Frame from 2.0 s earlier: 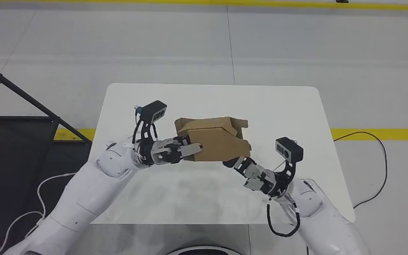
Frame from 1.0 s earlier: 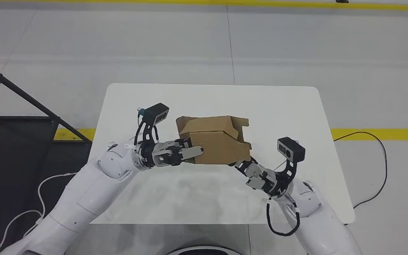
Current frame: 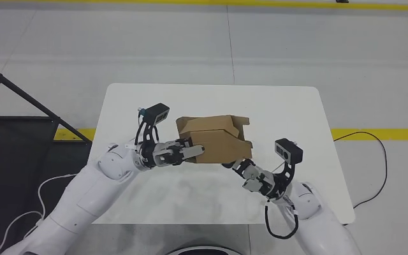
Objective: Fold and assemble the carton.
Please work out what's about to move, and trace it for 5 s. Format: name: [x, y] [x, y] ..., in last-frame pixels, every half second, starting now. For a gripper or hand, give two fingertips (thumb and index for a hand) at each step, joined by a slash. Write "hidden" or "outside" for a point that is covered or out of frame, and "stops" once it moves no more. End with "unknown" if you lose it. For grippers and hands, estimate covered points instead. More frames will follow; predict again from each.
brown cardboard carton: [215, 139] [215, 138] [215, 137] [216, 138] [218, 138] [222, 137] [224, 137] [223, 136] [221, 138] [222, 140] [223, 142]
robot's left gripper: [205, 147]/[205, 147] [207, 146]/[206, 147] [203, 140]/[203, 140] [198, 138]/[198, 139] [204, 141]/[203, 141] [206, 140]/[206, 140] [209, 142]/[209, 142] [207, 138]/[207, 138] [205, 137]/[205, 137] [209, 139]/[208, 139] [211, 142]/[211, 142]
robot's right gripper: [247, 186]/[224, 152] [245, 185]/[221, 152] [246, 189]/[222, 155] [238, 194]/[217, 163] [250, 193]/[223, 158] [255, 193]/[225, 156] [257, 189]/[227, 153] [260, 188]/[230, 151] [298, 170]/[260, 138] [291, 175]/[253, 139] [281, 179]/[246, 142]

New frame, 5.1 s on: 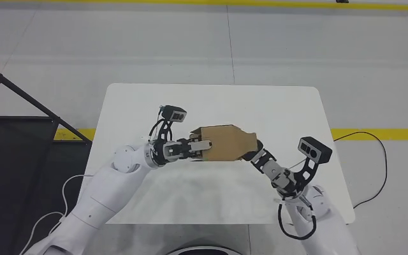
robot's right gripper: [279, 180]/[244, 143] [271, 183]/[239, 146] [278, 178]/[244, 142] [286, 176]/[250, 140] [281, 175]/[248, 142] [273, 173]/[242, 144] [272, 171]/[243, 144] [261, 186]/[231, 156] [274, 178]/[241, 146] [272, 180]/[239, 147] [284, 176]/[248, 143]

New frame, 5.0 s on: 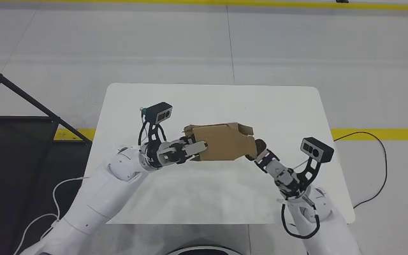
brown cardboard carton: [221, 142] [221, 140] [221, 141] [221, 142] [221, 144] [222, 145] [220, 143] [222, 145] [224, 147] [224, 150] [223, 147]
robot's left gripper: [208, 143]/[207, 143] [212, 146]/[211, 146] [216, 150]/[216, 151] [211, 145]/[211, 145] [213, 147]/[213, 147] [214, 146]/[213, 147] [214, 148]/[214, 148] [216, 151]/[216, 151] stops
robot's right gripper: [284, 176]/[248, 143] [283, 185]/[246, 147] [280, 184]/[243, 147] [285, 184]/[248, 146] [309, 201]/[262, 147] [301, 200]/[259, 148] [296, 188]/[258, 143] [299, 182]/[263, 140] [305, 180]/[266, 138] [297, 160]/[262, 133] [289, 171]/[253, 141]

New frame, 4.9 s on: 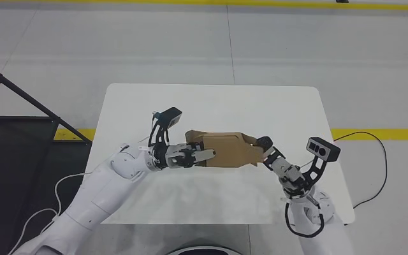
brown cardboard carton: [224, 149] [217, 136] [218, 137] [219, 138] [220, 138] [219, 139] [219, 140] [220, 142] [219, 145] [217, 146] [214, 145]
robot's left gripper: [216, 151]/[216, 151] [205, 139]/[205, 139] [208, 143]/[208, 144] [214, 147]/[213, 147] [214, 147]/[214, 148] [215, 147]/[215, 147] [212, 144]/[212, 144] [213, 145]/[213, 145] [211, 147]/[211, 148] [212, 151]/[211, 152] [212, 153]/[212, 154]
robot's right gripper: [292, 170]/[255, 140] [301, 169]/[262, 138] [280, 172]/[245, 143] [277, 177]/[243, 146] [275, 182]/[241, 148] [286, 184]/[259, 143] [283, 176]/[270, 136] [252, 172]/[265, 133] [256, 167]/[272, 129] [254, 151]/[266, 129] [255, 145]/[262, 133]

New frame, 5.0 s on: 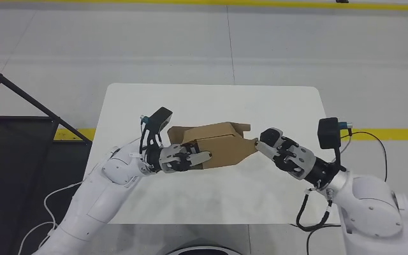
brown cardboard carton: [214, 145] [216, 146] [218, 148] [218, 149] [217, 150] [217, 150] [221, 149] [215, 141] [209, 133] [207, 133] [207, 139]
robot's left gripper: [212, 153]/[212, 154] [211, 154]/[211, 154] [212, 155]/[212, 156] [212, 157]/[212, 157] [213, 159]/[213, 160] [214, 161]/[213, 161] [209, 152]/[208, 153] [197, 137]/[196, 137] [192, 130]/[192, 130] [188, 126]/[188, 126] [192, 132]/[191, 131]
robot's right gripper: [255, 145]/[262, 133] [251, 153]/[256, 138] [248, 159]/[249, 143] [247, 156]/[248, 145] [252, 147]/[251, 140] [243, 158]/[242, 150] [251, 178]/[245, 152] [307, 191]/[274, 143] [290, 182]/[259, 140] [301, 189]/[257, 140] [293, 196]/[246, 148]

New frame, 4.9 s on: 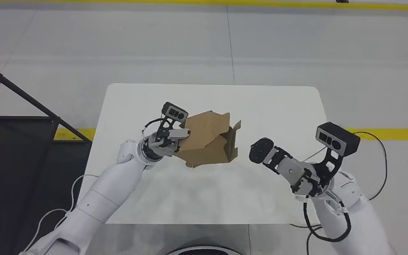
robot's right gripper: [300, 192]/[251, 145] [276, 214]/[232, 160] [251, 212]/[225, 154] [250, 204]/[227, 147] [261, 196]/[229, 146] [283, 183]/[234, 140] [299, 168]/[243, 134] [277, 169]/[231, 138] [257, 172]/[225, 135] [246, 182]/[221, 135] [241, 184]/[222, 133]

